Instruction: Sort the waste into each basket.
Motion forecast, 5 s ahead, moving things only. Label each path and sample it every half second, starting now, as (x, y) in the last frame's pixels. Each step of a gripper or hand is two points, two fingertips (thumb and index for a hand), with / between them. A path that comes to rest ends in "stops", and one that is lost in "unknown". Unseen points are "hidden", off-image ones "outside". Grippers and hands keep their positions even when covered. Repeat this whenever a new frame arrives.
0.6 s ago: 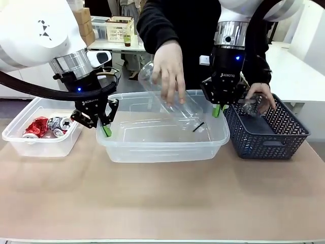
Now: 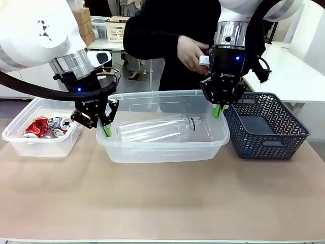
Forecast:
clear plastic bin: (163, 127) (163, 127) (163, 127) (163, 127) (163, 127) (163, 127) (163, 126) (160, 112) stops
large clear bottle with black neck ring: (158, 130) (157, 134) (156, 137) (156, 137) (156, 137) (156, 137) (156, 136) (154, 120) (153, 115) stops
clear plastic cup: hidden hidden (147, 117) (140, 120) (131, 121) (131, 120) (131, 120) (133, 106) stops
small bottle with blue cap and pink label: hidden hidden (228, 96) (169, 90) (169, 119) (179, 125) (178, 125) (173, 112) stops
hand on the left: (209, 47)/(208, 68) (183, 53)/(183, 72) (168, 61)/(168, 77) (180, 85)/(172, 99) (165, 94)/(153, 106) (144, 80)/(144, 88) (138, 96)/(132, 106) (128, 87)/(128, 102) (127, 84)/(129, 101) stops
hand on the right: outside outside (232, 87)/(238, 97) (195, 72)/(194, 79) outside (202, 80)/(202, 88) (199, 83)/(188, 103) (192, 82)/(180, 103) stops
robot's left gripper: (109, 136)/(108, 136) (109, 136)/(108, 136) (109, 136)/(108, 136) (109, 136)/(108, 136) (109, 136)/(108, 136) (109, 136)/(108, 136) (109, 136)/(108, 136) (115, 119)/(114, 119) (115, 118)/(114, 118) (116, 117)/(115, 117) (123, 115)/(107, 117)
robot's right gripper: (217, 118)/(215, 117) (217, 118)/(215, 117) (217, 118)/(215, 117) (217, 118)/(215, 117) (217, 118)/(215, 117) (217, 118)/(215, 117) (217, 118)/(215, 118) (209, 103)/(207, 103) (204, 104)/(202, 104) (205, 104)/(203, 104) (212, 101)/(196, 101)

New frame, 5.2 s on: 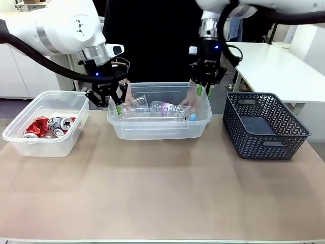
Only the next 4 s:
clear plastic bin: (159, 111) (159, 111) (160, 111) (161, 110) (160, 110) (154, 108) (134, 110) (113, 124) (110, 126)
large clear bottle with black neck ring: (155, 117) (155, 117) (156, 116) (156, 115) (156, 115) (147, 111) (124, 108) (106, 119) (103, 121)
clear plastic cup: (136, 105) (136, 105) (136, 104) (136, 104) (136, 104) (137, 100) (132, 99) (122, 109) (119, 108)
small bottle with blue cap and pink label: (173, 110) (173, 110) (173, 110) (173, 109) (173, 109) (166, 109) (146, 113) (126, 125) (122, 127)
hand on the left: (128, 83)/(132, 103) (127, 82)/(132, 103) (128, 82)/(132, 102) (128, 82)/(133, 102) (128, 82)/(133, 102) (126, 80)/(127, 95) (125, 80)/(121, 91) (127, 90)/(130, 102) outside
hand on the right: (191, 82)/(180, 105) (191, 83)/(180, 106) (191, 82)/(180, 105) (191, 82)/(180, 105) (191, 83)/(180, 105) (189, 87)/(179, 114) (168, 104)/(164, 133) (159, 113)/(159, 127) (187, 94)/(185, 101)
robot's left gripper: (120, 115)/(112, 116) (117, 92)/(96, 97) (117, 97)/(92, 104) (117, 94)/(92, 101) (116, 92)/(91, 99) (76, 72)/(53, 87) (26, 54)/(28, 88) stops
robot's right gripper: (206, 97)/(198, 96) (221, 80)/(202, 73) (232, 94)/(210, 86) (230, 92)/(208, 84) (231, 91)/(210, 82) (280, 85)/(267, 63) (314, 76)/outside (306, 79)/(315, 38) (308, 79)/(318, 38)

